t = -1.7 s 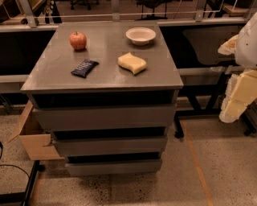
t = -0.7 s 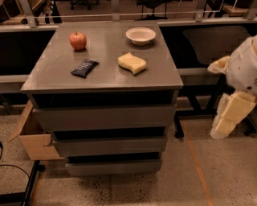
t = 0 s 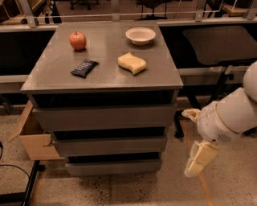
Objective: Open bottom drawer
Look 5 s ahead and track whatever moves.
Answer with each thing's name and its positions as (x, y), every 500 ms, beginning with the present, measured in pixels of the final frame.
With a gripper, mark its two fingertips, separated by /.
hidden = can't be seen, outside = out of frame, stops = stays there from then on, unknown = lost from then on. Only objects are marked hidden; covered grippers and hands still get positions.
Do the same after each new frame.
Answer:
robot gripper with yellow fingers: (182, 113)/(188, 175) (173, 123)/(176, 180) (164, 132)/(166, 186) (155, 142)/(158, 192) (143, 156)/(146, 202) (138, 162)/(142, 204) (136, 166)/(141, 204) (136, 168)/(141, 204) (135, 166)/(139, 204) (133, 162)/(135, 198) (133, 160)/(136, 196)

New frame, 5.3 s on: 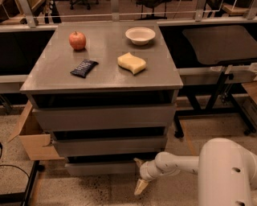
gray drawer: (114, 165) (114, 165) (114, 165) (114, 166) (113, 167) (114, 172) (114, 175) (114, 177) stops
robot gripper with yellow fingers: (134, 159)/(136, 194) (135, 157)/(136, 191) (133, 154)/(135, 187) (130, 157)/(131, 181) (128, 160)/(128, 174) (128, 172)/(128, 181) (128, 179)/(128, 185) (129, 183)/(129, 190) (129, 185)/(129, 192) stops

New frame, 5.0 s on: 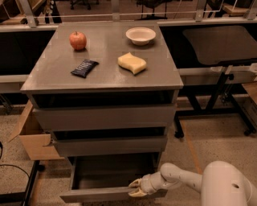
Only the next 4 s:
robot gripper with yellow fingers: (129, 186)/(129, 194) (129, 187)/(129, 195) (129, 187)/(129, 195) (129, 188)/(129, 196) (129, 193)/(129, 201) (129, 193)/(129, 201) (128, 193)/(128, 201) (130, 183)/(134, 204) (133, 177)/(138, 204)

